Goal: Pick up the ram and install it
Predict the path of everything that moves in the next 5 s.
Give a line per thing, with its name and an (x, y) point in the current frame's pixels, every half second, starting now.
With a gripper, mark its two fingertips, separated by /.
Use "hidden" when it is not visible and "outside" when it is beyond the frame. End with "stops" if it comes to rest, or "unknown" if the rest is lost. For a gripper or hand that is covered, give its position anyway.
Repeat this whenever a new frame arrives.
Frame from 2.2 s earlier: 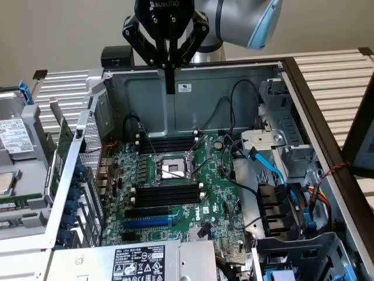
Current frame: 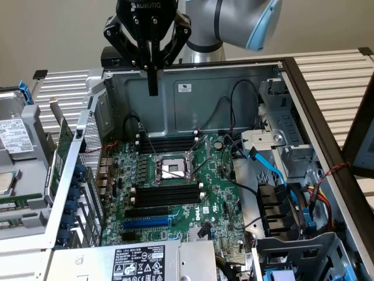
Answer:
black Robotiq gripper: (151, 95)/(156, 95) (137, 97)/(142, 97) (124, 98)/(129, 98) (110, 99)/(115, 99) (97, 100)/(101, 100) (88, 102)/(92, 102) (74, 104)/(79, 103) (61, 106)/(66, 105) (49, 109)/(53, 108) (36, 113)/(40, 112) (23, 116)/(27, 115)

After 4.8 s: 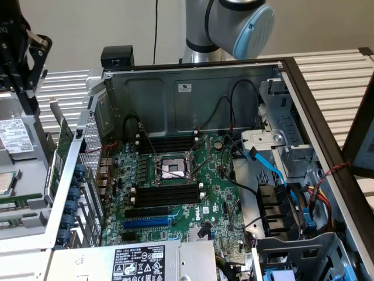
black Robotiq gripper: (28, 115)/(33, 114) (14, 117)/(19, 117) outside outside outside outside outside outside outside outside outside

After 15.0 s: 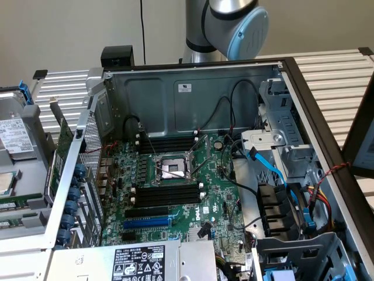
black Robotiq gripper: outside outside outside outside outside outside outside outside (2, 184)/(0, 201) (4, 188)/(0, 206) (5, 193)/(0, 210)

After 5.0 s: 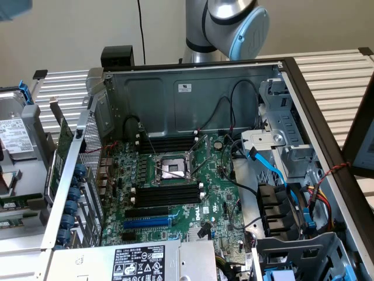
green RAM stick: (7, 224) (7, 224) (7, 224) (7, 224) (7, 224) (7, 224) (7, 224) (7, 224) (7, 219) (5, 209) (3, 198)
black Robotiq gripper: (5, 193)/(0, 210) (8, 198)/(2, 215) (10, 203)/(5, 219) (12, 207)/(7, 222) (13, 209)/(9, 224) (14, 211)/(10, 225) (15, 213)/(11, 226) (14, 218)/(12, 224) (12, 215)/(11, 218) (7, 205)/(6, 208) (2, 195)/(2, 198)

